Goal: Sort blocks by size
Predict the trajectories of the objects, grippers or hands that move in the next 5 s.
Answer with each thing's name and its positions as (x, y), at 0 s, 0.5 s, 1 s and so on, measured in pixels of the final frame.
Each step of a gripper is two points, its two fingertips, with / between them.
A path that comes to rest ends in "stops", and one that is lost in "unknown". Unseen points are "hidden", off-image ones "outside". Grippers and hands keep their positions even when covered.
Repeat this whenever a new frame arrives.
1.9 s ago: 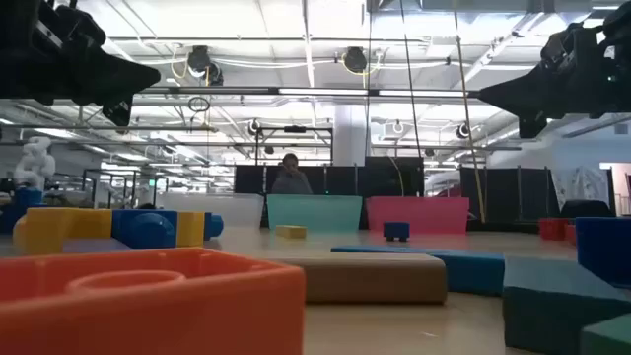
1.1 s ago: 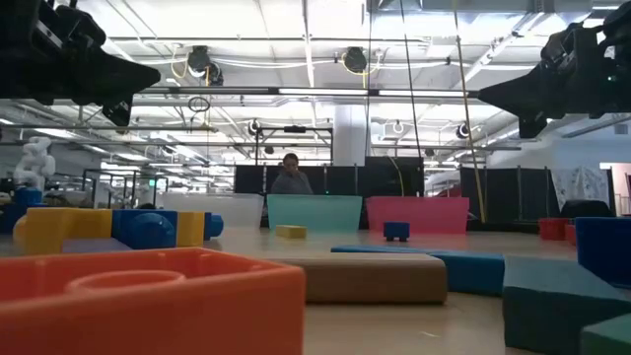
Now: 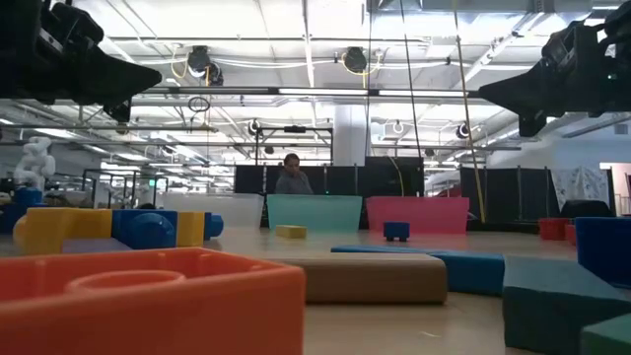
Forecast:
robot's left gripper: (162, 78)/(160, 77) (162, 78)/(161, 76) (169, 105)/(171, 101) (157, 170)/(168, 165) (137, 187)/(148, 188) (134, 193)/(146, 195) (118, 209)/(144, 214) (114, 227)/(137, 234) (124, 231)/(134, 233) (166, 193)/(173, 194) (226, 151)/(229, 152)
robot's right gripper: (477, 93)/(477, 93) (477, 89)/(477, 89) (469, 129)/(469, 132) (446, 129)/(450, 138) (432, 134)/(438, 146) (428, 155)/(438, 172) (431, 147)/(438, 167) stops

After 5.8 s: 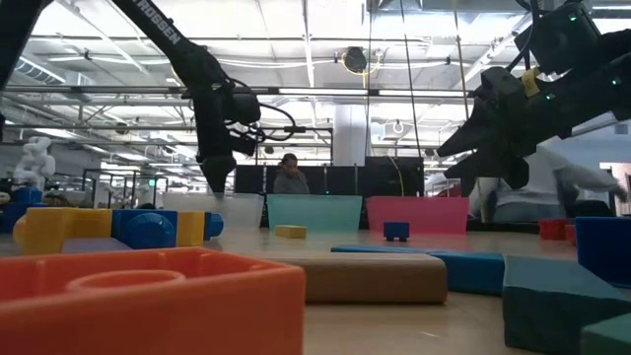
flat red block: hidden hidden hidden hidden hidden hidden (193, 210) (207, 177) (209, 173) (211, 199) (219, 222)
robot's left gripper: (218, 196)/(220, 199) (212, 179)/(216, 181) (191, 163)/(197, 164) (181, 189)/(190, 191) (170, 219)/(181, 223) (170, 231)/(177, 232) (192, 211)/(196, 212) (212, 175)/(216, 175) (205, 173)/(210, 174) (206, 186)/(212, 187) (220, 172)/(225, 173)
robot's right gripper: (437, 156)/(444, 175) (436, 156)/(444, 175) (438, 154)/(445, 174) (440, 153)/(446, 174) (441, 152)/(446, 173) (441, 153)/(446, 173) (416, 165)/(422, 183) (362, 188)/(375, 203) (302, 185)/(322, 198) (275, 208)/(299, 214) (285, 243)/(306, 244)

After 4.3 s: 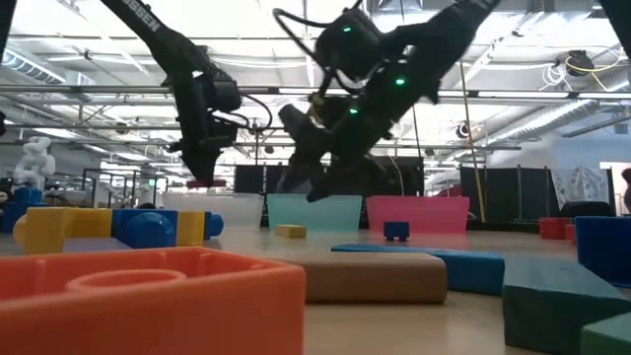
flat red block: (206, 183) (219, 222) stops
flat yellow block: (291, 232) (295, 232) (292, 231) (296, 210) (296, 180) hidden hidden hidden (279, 135) (240, 168) (219, 180)
robot's left gripper: (204, 186)/(209, 187) (213, 178)/(218, 179) (238, 157)/(240, 155) (243, 149)/(240, 141) (265, 140)/(265, 127) (277, 131)/(278, 116) (279, 128)/(279, 105) (279, 119)/(279, 114) (274, 127)/(275, 123) (232, 159)/(234, 157) (210, 180)/(213, 179)
robot's right gripper: (281, 193)/(304, 201) (281, 238)/(306, 242) (294, 247)/(303, 247) (288, 205)/(295, 203) (304, 170)/(311, 165) (297, 141)/(304, 135) (290, 130)/(298, 124) (289, 128)/(298, 121) (310, 120)/(332, 109) (398, 122)/(419, 110) (414, 131)/(434, 120)

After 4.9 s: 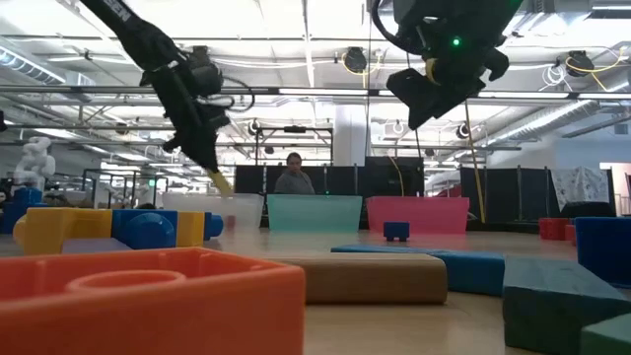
flat purple block: hidden hidden hidden hidden hidden hidden (480, 191) (407, 174) (357, 157) (355, 155) (354, 152)
robot's left gripper: (212, 173)/(215, 173) (205, 190)/(213, 189) (213, 165)/(223, 163) (245, 124)/(249, 114) (270, 122)/(271, 112) (306, 135)/(304, 126) (328, 151)/(335, 133) (332, 145)/(341, 123) (329, 149)/(338, 126) (331, 148)/(341, 127) (336, 139)/(338, 133)
robot's right gripper: (412, 128)/(433, 117) (430, 152)/(446, 140) (534, 180)/(544, 166) (600, 242)/(629, 241) (626, 259)/outside (561, 233)/(567, 234) (473, 194)/(476, 194) (392, 179)/(395, 174) (350, 160)/(355, 154) (344, 154)/(349, 148) (344, 154)/(349, 148)

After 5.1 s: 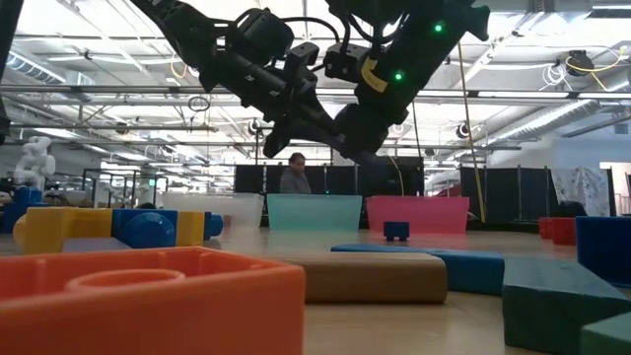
flat purple block: (354, 152) (346, 147) (336, 146) (305, 173) (266, 171) (232, 183) (213, 210) hidden hidden hidden hidden
robot's left gripper: (335, 140)/(339, 132) (336, 139)/(339, 133) (329, 141)/(332, 135) (297, 164)/(300, 161) (252, 162)/(255, 160) (229, 177)/(233, 176) (222, 178)/(230, 178) (230, 150)/(237, 149) (250, 112)/(256, 109) (262, 103)/(266, 98) (268, 130)/(271, 126)
robot's right gripper: (343, 153)/(348, 147) (338, 150)/(342, 144) (364, 155)/(379, 143) (442, 213)/(458, 200) (464, 215)/(484, 215) (466, 214)/(482, 221) (487, 202)/(506, 218) (593, 195)/(626, 212) outside outside outside

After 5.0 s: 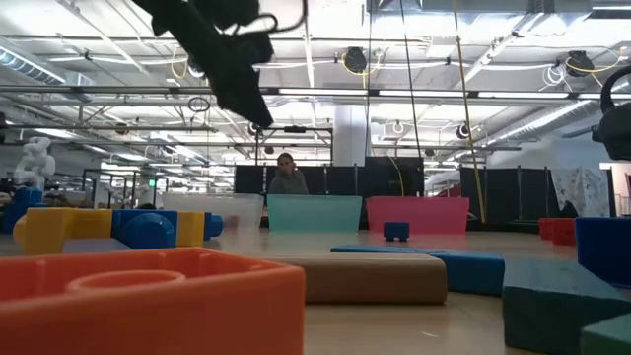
flat green block: hidden (514, 152) (459, 134) (406, 117) (379, 109) (358, 107) (360, 122) (359, 122) (337, 131) (281, 150) (250, 164)
robot's left gripper: (268, 130)/(271, 126) (315, 147)/(319, 138) (339, 113)/(343, 92) (343, 111)/(352, 73) (343, 115)/(353, 79) (344, 122)/(356, 89) (358, 128)/(368, 103) (360, 123)/(363, 115) (339, 136)/(342, 131) (280, 148)/(284, 145) (236, 174)/(239, 173)
robot's right gripper: outside (578, 207)/(586, 209) (451, 133)/(455, 135) (381, 114)/(385, 116) (359, 109)/(364, 110) (354, 116)/(358, 115) (356, 129)/(360, 126) (356, 128)/(359, 125) (376, 139)/(390, 138) (410, 171)/(428, 167) (396, 178)/(415, 180)

